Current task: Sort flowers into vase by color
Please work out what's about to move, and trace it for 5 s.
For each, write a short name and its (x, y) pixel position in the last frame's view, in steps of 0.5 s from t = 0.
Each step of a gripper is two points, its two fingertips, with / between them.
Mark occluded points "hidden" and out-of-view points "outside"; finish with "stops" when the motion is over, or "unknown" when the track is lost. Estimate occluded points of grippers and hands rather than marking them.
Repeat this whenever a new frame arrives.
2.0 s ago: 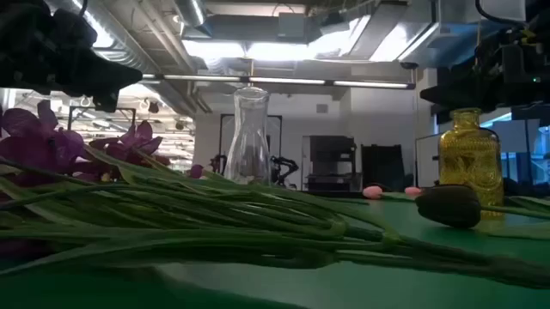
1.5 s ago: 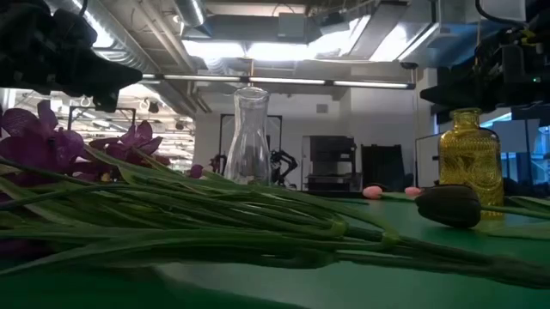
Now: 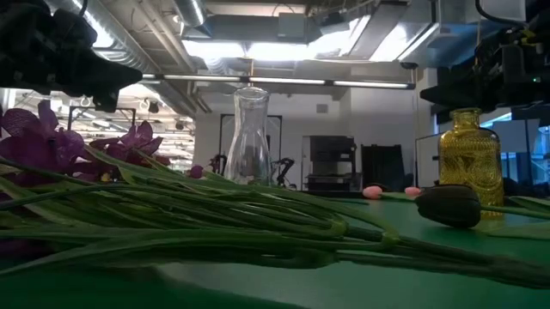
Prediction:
robot's right gripper: (420, 96)/(420, 96) (420, 96)/(420, 96) (420, 96)/(420, 96) (420, 96)/(420, 96) (420, 96)/(420, 96) (420, 96)/(420, 96) (420, 96)/(420, 96) (420, 95)/(420, 95) (423, 62)/(423, 62) (416, 64)/(416, 64) (397, 115)/(400, 116)

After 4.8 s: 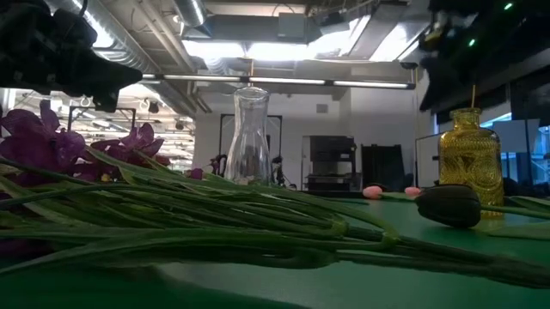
pink tulip: (432, 198) (432, 198) (432, 198) (432, 198) (432, 198) (429, 198) (422, 198) stops
robot's right gripper: (419, 111)/(420, 111) (407, 127)/(412, 130) (424, 170)/(430, 171) (400, 178)/(406, 180) (405, 194)/(411, 196) (401, 195)/(406, 196) (406, 196)/(406, 197) (397, 181)/(405, 183) (418, 177)/(433, 178) (418, 190)/(435, 191) (415, 191)/(432, 193)

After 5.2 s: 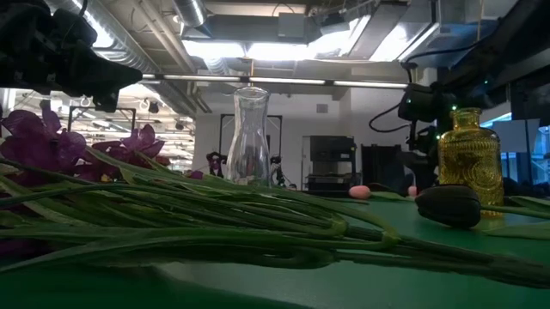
pink tulip: (461, 195) (449, 185) (438, 174) (433, 129) (438, 33) hidden hidden hidden (402, 32) (443, 30) (456, 33)
robot's right gripper: (417, 197)/(434, 198) (419, 198)/(427, 198) (421, 191)/(421, 191) (400, 117)/(400, 118) (425, 17)/(425, 17) outside (433, 2)/(433, 2) outside outside outside outside

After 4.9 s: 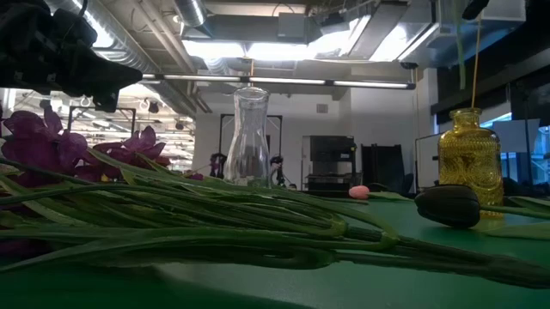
pink tulip: (457, 30) (452, 47) (441, 58) (455, 60) (470, 62) (468, 62) (467, 62) (469, 63) stops
robot's right gripper: outside outside outside/(413, 4) outside outside/(426, 3) (432, 5)/(432, 24) outside/(456, 4) (514, 62)/(498, 86) outside outside outside

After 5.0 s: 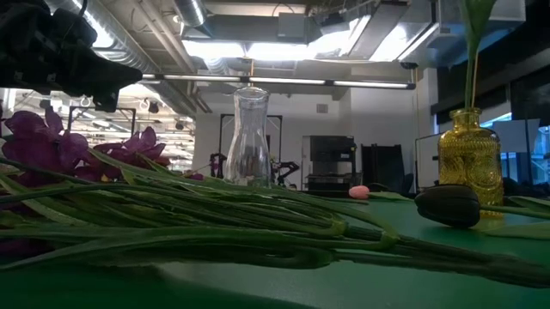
dark purple tulip: (483, 211) (483, 211) (483, 211) (483, 211) (483, 211) (474, 177) (477, 107) (483, 52) hidden hidden hidden
robot's left gripper: (139, 74)/(139, 74) (139, 74)/(139, 74) (139, 74)/(139, 74) (139, 74)/(139, 74) (139, 73)/(139, 73) (140, 73)/(140, 73) (140, 73)/(140, 73) (139, 73)/(139, 73) (139, 38)/(139, 38) (137, 4)/(137, 4) (195, 12)/(195, 12)

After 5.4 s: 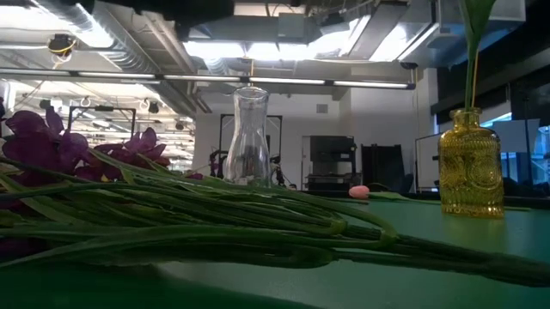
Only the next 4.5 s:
dark purple tulip: hidden hidden hidden hidden (265, 7) (262, 10) (250, 39) (246, 51) (242, 63) (237, 76)
robot's left gripper: (235, 13)/(236, 8) (260, 10)/outside (265, 1)/outside outside (265, 2)/(265, 2) (263, 5)/(263, 5) (255, 11)/(255, 11) (241, 34)/(241, 34) (243, 45)/(243, 44) (237, 49)/(238, 40)
robot's right gripper: outside outside outside outside outside outside outside outside/(405, 0) (416, 5)/(413, 24) (416, 1)/(412, 20)

